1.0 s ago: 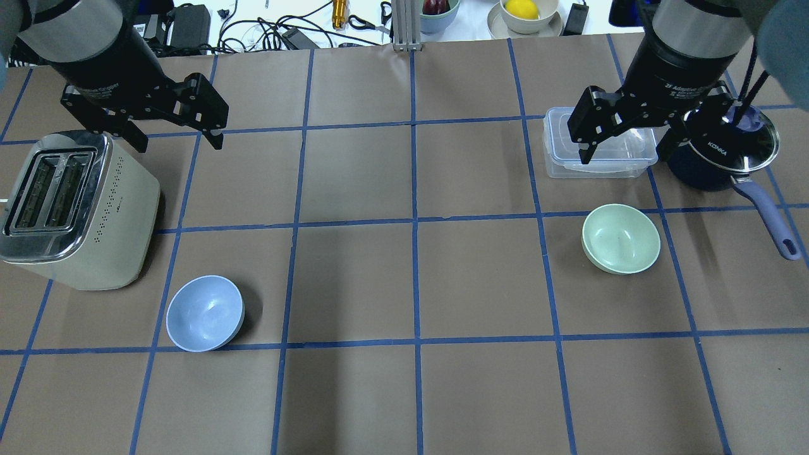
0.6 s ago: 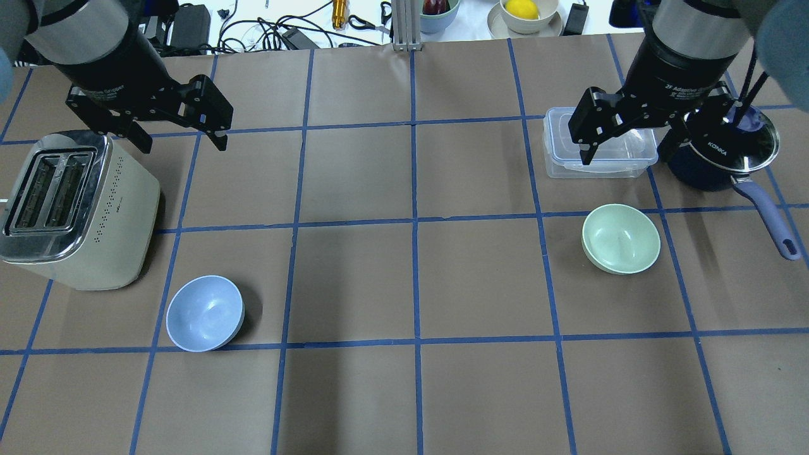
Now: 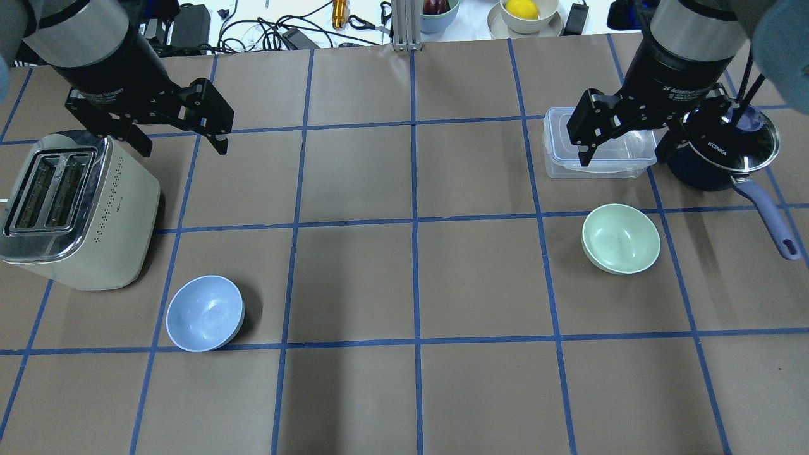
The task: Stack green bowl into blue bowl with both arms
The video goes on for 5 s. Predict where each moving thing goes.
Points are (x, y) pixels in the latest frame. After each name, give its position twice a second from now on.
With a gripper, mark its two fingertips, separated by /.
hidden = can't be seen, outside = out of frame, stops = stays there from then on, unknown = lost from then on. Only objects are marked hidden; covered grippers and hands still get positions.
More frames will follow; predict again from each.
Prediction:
blue bowl: (205, 313) (205, 313) (205, 313) (205, 314) (205, 315) (248, 298) (314, 270) (383, 240) (409, 221) (415, 217) (416, 219)
green bowl: (621, 239) (621, 239) (621, 239) (621, 239) (621, 239) (621, 239) (622, 239) (625, 228) (622, 204) (611, 187) (543, 170)
robot's left gripper: (152, 151)/(222, 149) (173, 202)/(237, 199) (201, 280)/(255, 273) (213, 316)/(261, 307) (235, 323)/(251, 320) (260, 278)/(263, 278) (366, 250)/(368, 250) (426, 221)/(428, 221) (437, 219)/(440, 218) (412, 189)/(446, 182) (310, 159)/(364, 157)
robot's right gripper: (584, 161)/(654, 159) (584, 159)/(655, 157) (602, 158)/(669, 157) (646, 170)/(703, 171) (639, 212)/(688, 210) (630, 236)/(675, 236) (637, 253)/(652, 252) (648, 237)/(652, 237) (652, 206)/(655, 206) (636, 196)/(639, 196) (575, 178)/(578, 178)

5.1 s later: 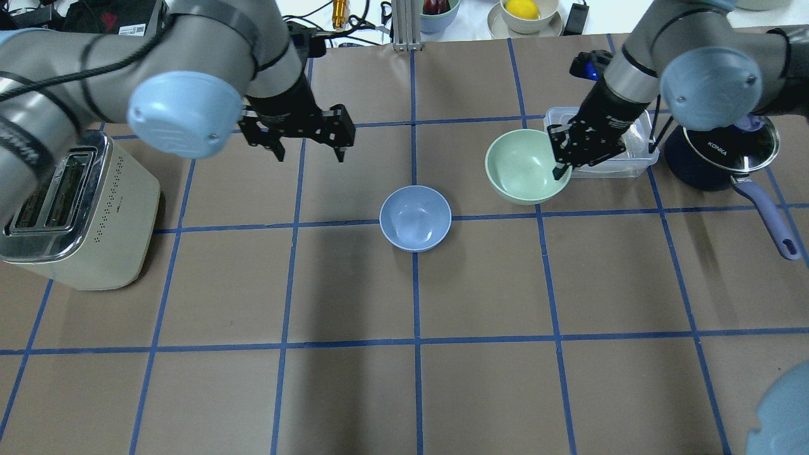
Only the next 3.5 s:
green bowl: (528, 167) (439, 185) (415, 209) stops
robot's left gripper: (287, 157)/(342, 157) (188, 156)/(251, 158) (172, 158)/(237, 160) (163, 131)/(229, 133) stops
robot's right gripper: (558, 177)/(561, 177) (465, 192)/(468, 193) (445, 213)/(448, 213) (441, 216)/(444, 216) (435, 201)/(472, 204) (500, 146)/(553, 153) (576, 133)/(642, 140) (602, 132)/(675, 135)

